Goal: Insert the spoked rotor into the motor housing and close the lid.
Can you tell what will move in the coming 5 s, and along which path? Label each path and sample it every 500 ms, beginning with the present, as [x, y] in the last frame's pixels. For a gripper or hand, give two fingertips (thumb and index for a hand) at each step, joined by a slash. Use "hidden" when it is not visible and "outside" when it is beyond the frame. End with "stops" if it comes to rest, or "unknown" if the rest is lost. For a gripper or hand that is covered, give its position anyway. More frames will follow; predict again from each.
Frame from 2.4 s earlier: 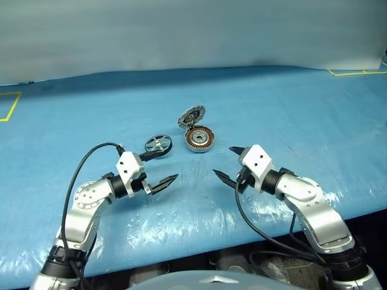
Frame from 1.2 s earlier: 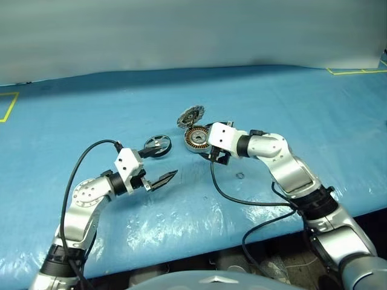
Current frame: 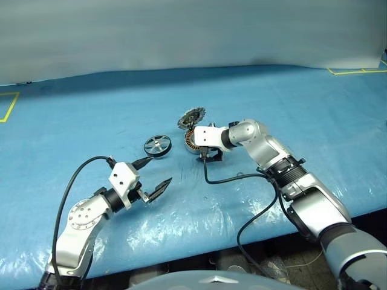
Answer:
motor housing with copper coils: [199, 139] [199, 140] [200, 140] [196, 153] [192, 166] [189, 171] [191, 168] [193, 165] [198, 163] stops
round metal motor lid: [191, 118] [192, 118] [192, 118] [187, 132] [182, 146] [177, 151] [179, 148] [181, 145] [188, 143] [191, 144] [192, 139]
left gripper: [154, 157]/[172, 178] [156, 158]/[174, 179] [158, 159]/[176, 180] [160, 160]/[178, 182] [162, 161]/[179, 183] [164, 161]/[181, 184] [165, 162]/[182, 185] [167, 163]/[183, 187] [168, 164]/[184, 187] stops
right gripper: [198, 128]/[196, 158] [198, 129]/[197, 156] [198, 130]/[198, 153] [195, 143]/[194, 167] [193, 156]/[191, 180] [190, 161]/[187, 186] [192, 158]/[187, 182] [195, 156]/[187, 177] [199, 153]/[189, 174] [201, 155]/[191, 175] [200, 152]/[188, 172]

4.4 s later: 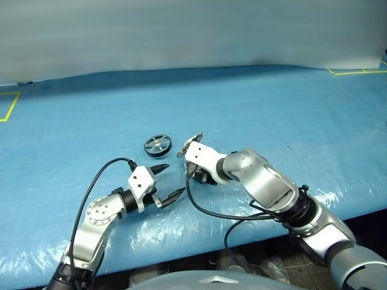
small metal washer: hidden hidden hidden hidden hidden [240, 175] [243, 177] [243, 177] [242, 177] [233, 177] [208, 156]
left gripper: [169, 165]/[186, 187] [169, 165]/[186, 187] [169, 165]/[186, 188] [170, 167]/[186, 189] [166, 162]/[183, 185] [178, 161]/[193, 188] [182, 170]/[195, 199] [182, 170]/[196, 198] [182, 169]/[196, 198] [182, 173]/[195, 202] [176, 166]/[191, 193]
right gripper: [201, 155]/[191, 176] [200, 152]/[189, 173] [199, 150]/[185, 173] [202, 149]/[187, 173] [215, 157]/[206, 181] [236, 165]/[220, 182] [243, 168]/[226, 181] [245, 172]/[232, 180] [246, 175]/[238, 179] [236, 175]/[230, 179] [211, 153]/[205, 159]

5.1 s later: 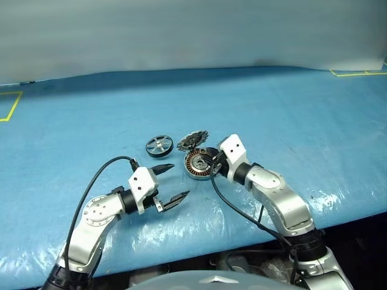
small metal washer: [203, 152] [200, 161] stops
left gripper: [175, 165]/[190, 191] [172, 169]/[187, 194] [171, 170]/[186, 195] [170, 171]/[185, 195] [169, 172]/[184, 196] [170, 172]/[185, 197] [170, 173]/[185, 198] [164, 162]/[179, 187] [154, 143]/[168, 169] [146, 128]/[156, 154] [154, 130]/[159, 155]
right gripper: [206, 149]/[200, 155] [204, 158]/[199, 164] [204, 157]/[199, 163] [204, 157]/[199, 164] [203, 158]/[198, 164] [202, 155]/[197, 162] [202, 152]/[196, 158] [199, 158]/[197, 161] [199, 162]/[198, 165] [203, 172]/[203, 175] [211, 173]/[210, 176]

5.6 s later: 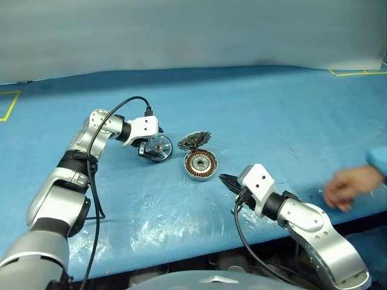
spoked rotor: [158, 148] [162, 145] [184, 141] [232, 172] [236, 172] [238, 173] [238, 173] [237, 174] [235, 175] [224, 165] [210, 161]
left gripper: [163, 132]/[161, 156] [161, 131]/[159, 155] [160, 131]/[160, 155] [161, 133]/[161, 156] [157, 138]/[166, 163] [155, 158]/[167, 182] [153, 162]/[167, 184] [155, 163]/[168, 186] [155, 163]/[168, 186] [158, 162]/[173, 185] [164, 162]/[178, 185]
right gripper: [220, 175]/[219, 176] [217, 173]/[217, 176] [217, 173]/[217, 175] [221, 172]/[221, 175] [232, 161]/[223, 178] [241, 149]/[233, 175] [243, 158]/[234, 181] [243, 162]/[234, 182] [239, 167]/[233, 178] [228, 159]/[223, 170] [214, 156]/[211, 166]
human hand: [327, 192]/[332, 206] [247, 154]/[252, 162] [196, 136]/[198, 137] [270, 169]/[268, 163] outside outside outside outside outside outside outside

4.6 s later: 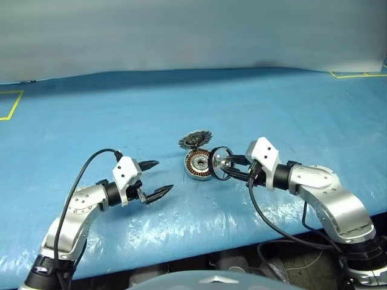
round metal motor lid: [194, 141] [194, 141] [194, 141] [194, 141] [194, 141] [194, 141] [194, 141] [195, 141] [197, 144] [201, 159] [201, 163]
spoked rotor: [221, 163] [207, 161] [203, 161] [201, 161] [200, 163] [200, 163] [200, 163] [201, 163] [202, 163] [202, 163] hidden
left gripper: [159, 162]/[174, 185] [166, 162]/[179, 185] [164, 164]/[178, 187] [164, 164]/[178, 187] [164, 163]/[178, 186] [164, 162]/[179, 185] [163, 153]/[178, 174] [179, 135]/[186, 145] [196, 127]/[196, 129] [210, 157]/[210, 160] [208, 168]/[208, 171]
right gripper: [226, 158]/[221, 169] [212, 155]/[208, 165] [206, 156]/[203, 167] [203, 153]/[196, 174] [201, 152]/[197, 167] [199, 155]/[197, 163] [198, 158]/[197, 160] [209, 166]/[208, 169] [220, 174]/[219, 176] [229, 173]/[228, 174] [226, 165]/[224, 168]

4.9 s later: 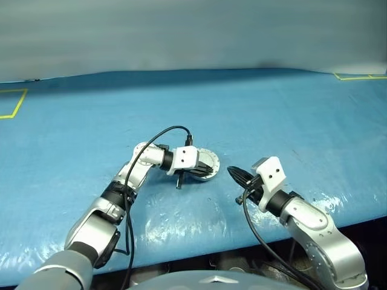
motor housing with copper coils: [201, 165] [201, 165] [201, 165] [200, 165] [199, 165] [200, 164] [202, 163] [202, 165] [203, 169] [198, 176] [197, 177]
round metal motor lid: [201, 163] [201, 163] [201, 163] [200, 163] [198, 163] [200, 162] [202, 160] [202, 162] [203, 166] [198, 173] [197, 174]
left gripper: [213, 169]/[212, 172] [191, 167]/[191, 169] [172, 167]/[173, 169] [172, 181]/[172, 183] [173, 179]/[174, 181] [173, 180]/[174, 183] [173, 182]/[174, 184] [174, 181]/[174, 182] [174, 178]/[175, 179] [179, 176]/[179, 177] [183, 173]/[183, 175]
right gripper: [228, 167]/[227, 169] [220, 157]/[213, 165] [210, 149]/[194, 167] [205, 150]/[192, 171] [203, 152]/[193, 170] [205, 151]/[194, 168] [207, 151]/[196, 167] [208, 152]/[196, 169] [208, 156]/[197, 173] [201, 162]/[192, 181] [200, 163]/[191, 182]

